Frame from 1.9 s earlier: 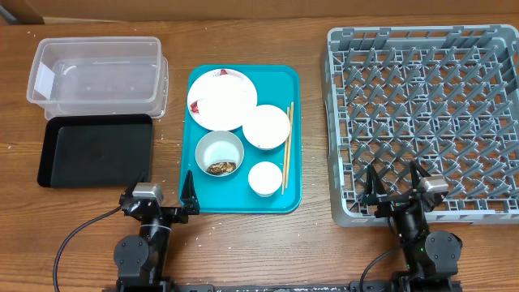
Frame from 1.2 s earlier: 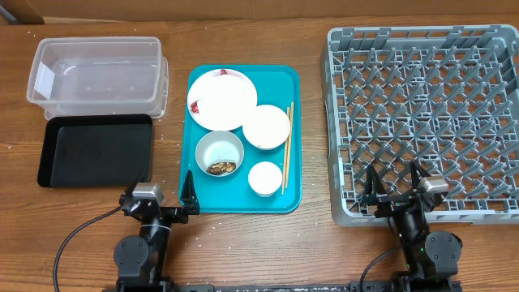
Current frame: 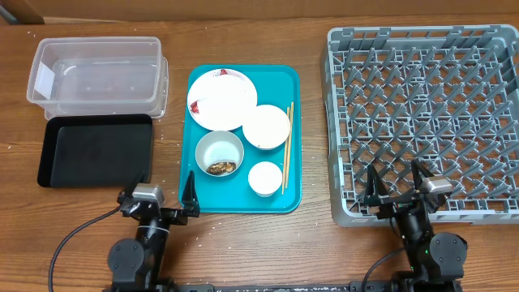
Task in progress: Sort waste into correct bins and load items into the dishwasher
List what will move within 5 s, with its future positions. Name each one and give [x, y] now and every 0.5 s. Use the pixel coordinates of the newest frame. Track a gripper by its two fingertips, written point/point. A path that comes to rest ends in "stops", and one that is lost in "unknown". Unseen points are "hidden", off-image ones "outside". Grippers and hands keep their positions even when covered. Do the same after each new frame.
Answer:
red wrapper: [208, 90] [208, 90] [208, 90] hidden [209, 95] [171, 94] [132, 93] [96, 93] [90, 93] stops
large white napkin: [221, 98] [221, 98] [221, 98] [221, 98] [221, 98] [190, 93] [159, 89] [132, 84] stops
robot's left gripper: [147, 168]/[190, 172] [147, 142]/[192, 149] [194, 74]/[236, 95] [213, 77]/[245, 97] [214, 104]/[235, 113] [224, 101]/[224, 102] [126, 38]/[126, 38] [118, 84]/[154, 74] [204, 45]/[241, 51] [221, 82]/[249, 89] [236, 95]/[236, 95]
robot's right gripper: [367, 173]/[411, 167] [373, 176]/[421, 169] [372, 149]/[420, 146] [360, 158]/[402, 158] stops

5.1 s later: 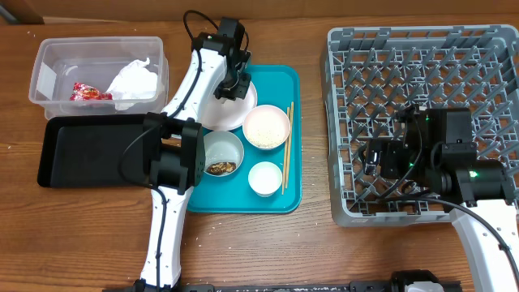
small crumpled white tissue: [234, 91] [169, 59] [146, 71] hidden [146, 71] [146, 71] [146, 71] [146, 71] hidden hidden hidden
white cup: [265, 179] [265, 179] [265, 179] [265, 179] [265, 179] [265, 179] [269, 183] [274, 138] [280, 127] [286, 115] [286, 116]
robot's left gripper: [234, 96]/[234, 96] [145, 43]/[145, 43] [129, 77]/[165, 68] [186, 71]/[223, 67] [221, 136]/[259, 142] [243, 169]/[264, 174] [255, 181]/[255, 181] [259, 137]/[259, 137] [270, 121]/[270, 121] [274, 120]/[274, 120] [276, 121]/[276, 121]
robot's right gripper: [358, 161]/[400, 160] [358, 158]/[400, 158] [358, 158]/[400, 158] [358, 158]/[400, 157] [358, 157]/[400, 156] [358, 155]/[400, 154] [357, 155]/[398, 154] [327, 139]/[358, 130] [298, 133]/[309, 112] [298, 133]/[303, 108] [291, 135]/[294, 112]

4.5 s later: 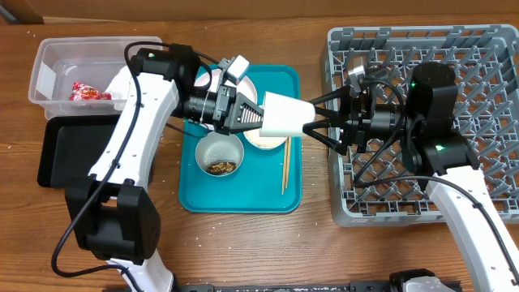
white cup: [286, 115] [286, 116] [285, 117] [303, 116] [352, 138] [372, 171] [366, 190] [367, 197] stops
robot's left gripper: [274, 120]/[274, 120] [276, 121]/[276, 121] [275, 125]/[277, 120] [260, 120]/[266, 114] [214, 105]/[233, 102] [194, 112]/[222, 109] [191, 111]/[221, 109] [189, 113]/[223, 112] [181, 114]/[216, 113] [197, 114]/[230, 115] [259, 129]/[285, 133]
robot's right gripper: [298, 133]/[303, 108] [291, 135]/[294, 112] [288, 137]/[290, 114] [310, 120]/[318, 107] [360, 137]/[383, 142] [366, 179]/[394, 186] [355, 183]/[390, 193] [346, 134]/[390, 145] [280, 109]/[312, 113] [286, 118]/[317, 126] [379, 103]/[416, 123]

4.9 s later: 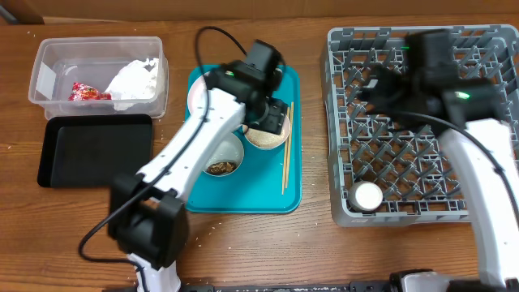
pale pink bowl: [266, 127] [265, 128] [265, 129] [264, 130] [264, 130] [264, 129] [248, 114] [189, 108] [131, 125] [110, 138] [82, 129]
white rice: [266, 130] [265, 131] [265, 132] [264, 132] [264, 132] [264, 132] [248, 116] [188, 111] [129, 128] [105, 147] [85, 160]
robot's left gripper: [253, 120]/[280, 125] [271, 134]/[286, 138] [276, 145]/[282, 149] [278, 141]/[283, 144] [279, 135]/[288, 141] [283, 142]/[284, 142] [280, 117]/[280, 117] [208, 92]/[208, 92] [150, 124]/[150, 124] [120, 133]/[120, 133] [76, 120]/[76, 120]
robot's right gripper: [363, 98]/[399, 116] [388, 113]/[426, 133] [388, 115]/[426, 135] stops

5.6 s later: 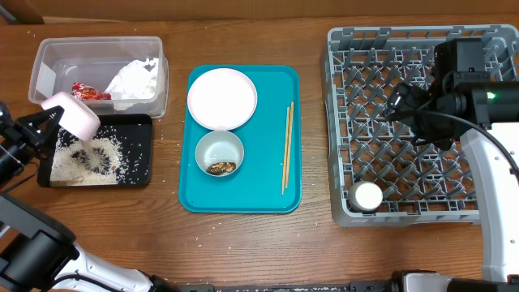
pale pink bowl: [71, 116] [77, 114] [102, 102] [154, 101] [244, 108] [260, 130] [263, 135] stops
grey bowl: [220, 153] [220, 153] [220, 153] [220, 153] [219, 154] [218, 154] [217, 154] [217, 154] [215, 158] [197, 158] [160, 145]
brown food scrap: [221, 168] [221, 168] [221, 168] [221, 168] [220, 168] [219, 169] [219, 169] [219, 169] [217, 172] [214, 176] hidden
robot's left gripper: [62, 108]/[62, 108] [62, 108]/[62, 108] [96, 95]/[96, 95] [166, 90]/[166, 90] [281, 134]/[281, 134] [264, 138]/[284, 150] [216, 135]/[241, 144] [227, 162]/[241, 171] [230, 171]/[241, 178] [230, 175]/[230, 175] [209, 136]/[209, 136]
robot's right gripper: [385, 119]/[424, 138] [385, 121]/[424, 140] [385, 127]/[425, 144] stops

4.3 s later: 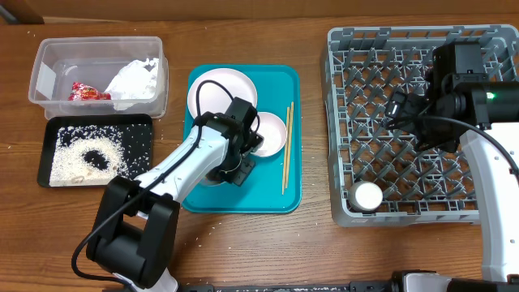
grey bowl: [212, 163] [175, 150] [138, 138] [101, 125] [99, 125] [103, 107] [165, 130] [212, 156] [215, 163] stops
brown food scrap: [214, 176] hidden hidden hidden [54, 165] [55, 162] stops
robot's left gripper: [233, 176]/[234, 177] [225, 157]/[225, 157] [169, 125]/[169, 125] [100, 120]/[100, 120] [91, 120]/[91, 120] [97, 95]/[97, 95] [214, 127]/[214, 127] [230, 168]/[232, 169] [232, 138]/[252, 145] [257, 119]/[270, 126] [218, 115]/[232, 115]
robot's right gripper: [383, 128]/[428, 142] [383, 128]/[428, 142] [383, 129]/[428, 143] [383, 130]/[427, 144] [383, 131]/[427, 145] [383, 133]/[427, 147] [382, 132]/[426, 147] [381, 131]/[426, 146] [381, 129]/[426, 144] [378, 122]/[422, 136] [315, 100]/[351, 108]

